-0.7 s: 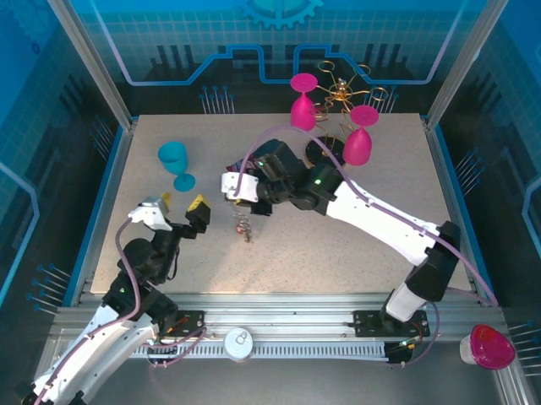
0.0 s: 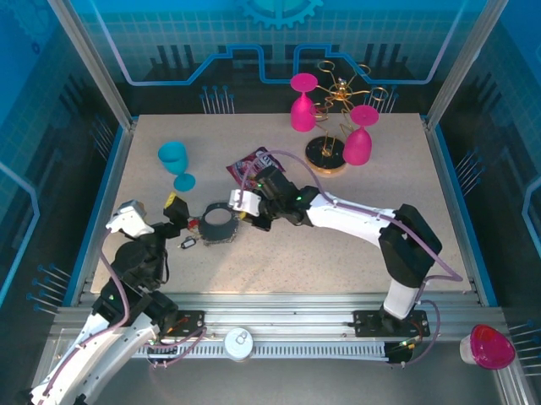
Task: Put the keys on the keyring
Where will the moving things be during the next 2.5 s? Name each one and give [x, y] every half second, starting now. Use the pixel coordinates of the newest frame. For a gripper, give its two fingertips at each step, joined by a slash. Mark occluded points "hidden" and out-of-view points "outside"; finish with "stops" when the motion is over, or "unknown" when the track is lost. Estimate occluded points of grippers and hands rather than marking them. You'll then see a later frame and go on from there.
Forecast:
metal keyring plate with tagged keys: [215, 225] [247, 232] [262, 231] stops
robot's left gripper: [142, 203]/[173, 193] [161, 204]/[192, 197] [164, 202]/[196, 195] [166, 197]/[198, 193] [175, 191]/[204, 192] [177, 191]/[206, 191]
robot's right gripper: [243, 216]/[243, 215] [285, 230]/[285, 230] [313, 233]/[313, 219] [340, 196]/[356, 184] [345, 203]/[364, 196] [349, 190]/[371, 185]

